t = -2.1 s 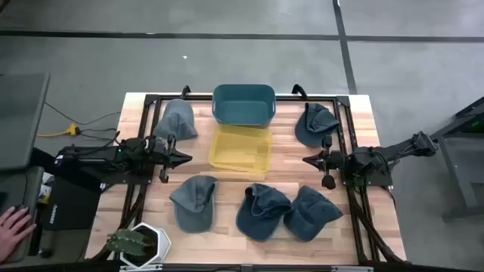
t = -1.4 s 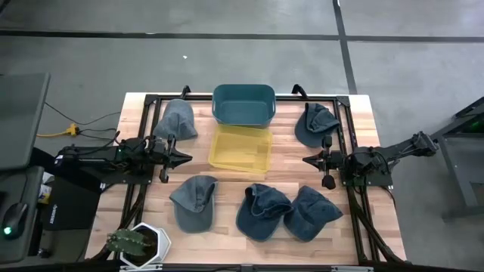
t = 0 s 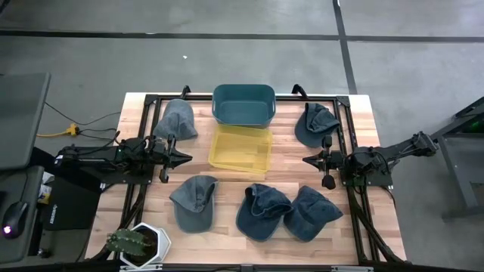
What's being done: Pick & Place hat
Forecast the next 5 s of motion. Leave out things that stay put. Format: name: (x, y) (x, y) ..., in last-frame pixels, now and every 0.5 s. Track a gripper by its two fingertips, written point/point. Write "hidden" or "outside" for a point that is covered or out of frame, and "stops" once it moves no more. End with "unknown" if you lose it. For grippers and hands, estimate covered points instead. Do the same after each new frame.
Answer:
robot's left gripper: (192, 160)/(192, 160) (192, 160)/(192, 160) (192, 159)/(192, 159) (191, 148)/(191, 148) (189, 142)/(189, 142) (191, 136)/(192, 140) (200, 142)/(205, 146) (211, 163)/(218, 167) (210, 182)/(217, 188) (204, 190)/(212, 195) (207, 195)/(213, 203)

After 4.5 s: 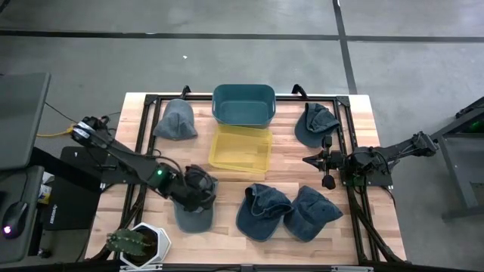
robot's left gripper: (204, 190)/(212, 195) (207, 195)/(213, 203) (208, 189)/(218, 199) (207, 183)/(219, 190) (212, 196)/(223, 203) (209, 201)/(220, 209) (208, 202)/(220, 209) (207, 201)/(219, 207) (212, 205)/(214, 206) (213, 207)/(213, 207) (219, 204)/(219, 204)

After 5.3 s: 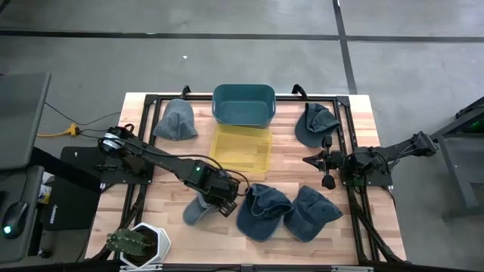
gray baseball cap: (203, 202) (203, 202) (203, 202) (211, 188) (219, 174) (227, 159) (234, 128) (242, 96) (245, 87) (245, 93) (245, 99)
robot's left gripper: (219, 203)/(219, 203) (219, 204)/(219, 204) (218, 203)/(218, 203) (218, 197)/(218, 197) (223, 180)/(223, 180) (231, 162)/(231, 162) (236, 118)/(236, 118) (245, 89)/(245, 89) (251, 97)/(251, 97) (251, 102)/(251, 102) (250, 106)/(249, 110)

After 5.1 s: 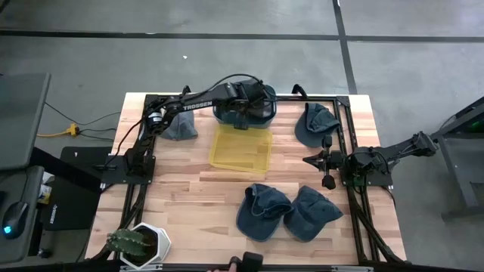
robot's left gripper: (248, 105)/(247, 111) (245, 105)/(243, 116) (238, 102)/(240, 113) (222, 94)/(228, 103) (214, 89)/(222, 97) (211, 86)/(219, 93) (207, 90)/(215, 97) (199, 118)/(209, 121) (187, 123)/(198, 122) (186, 116)/(197, 116) (186, 113)/(198, 114)

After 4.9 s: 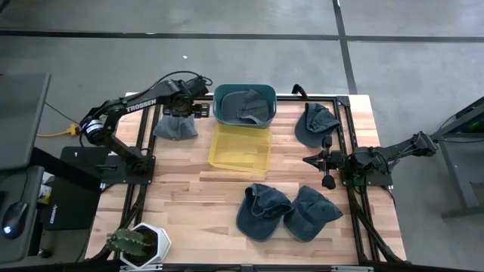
gray baseball cap: (176, 122) (176, 122) (176, 122) (176, 122) (177, 123) (180, 123) (182, 124) (185, 124) (189, 122) (193, 120) (195, 117)
robot's left gripper: (185, 113)/(196, 114) (181, 111)/(196, 112) (172, 113)/(187, 113) (172, 120)/(187, 121) (175, 123)/(187, 124) (184, 126)/(184, 126) (183, 123)/(183, 123) (189, 126)/(189, 126) (191, 121)/(191, 121) (195, 115)/(195, 115) (197, 110)/(197, 110)

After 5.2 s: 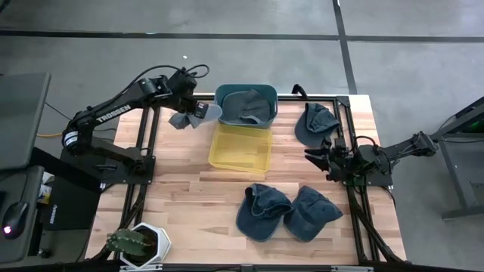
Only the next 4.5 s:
gray baseball cap: (195, 116) (194, 132) (194, 135) (194, 135) (194, 135) (194, 135) (195, 135) (195, 135) (196, 134) (198, 132)
robot's left gripper: (197, 106)/(197, 106) (195, 111)/(195, 111) (190, 113)/(190, 113) (180, 125)/(180, 125) (177, 143)/(183, 145) (177, 139)/(190, 138) (173, 141)/(185, 134) (177, 143)/(187, 135) (186, 137)/(195, 128) (192, 132)/(200, 123)
robot's right gripper: (306, 156)/(305, 151) (303, 160)/(303, 153) (286, 160)/(287, 152) (254, 160)/(255, 150) (262, 160)/(264, 151) (284, 161)/(287, 152) (297, 154)/(299, 146) stops

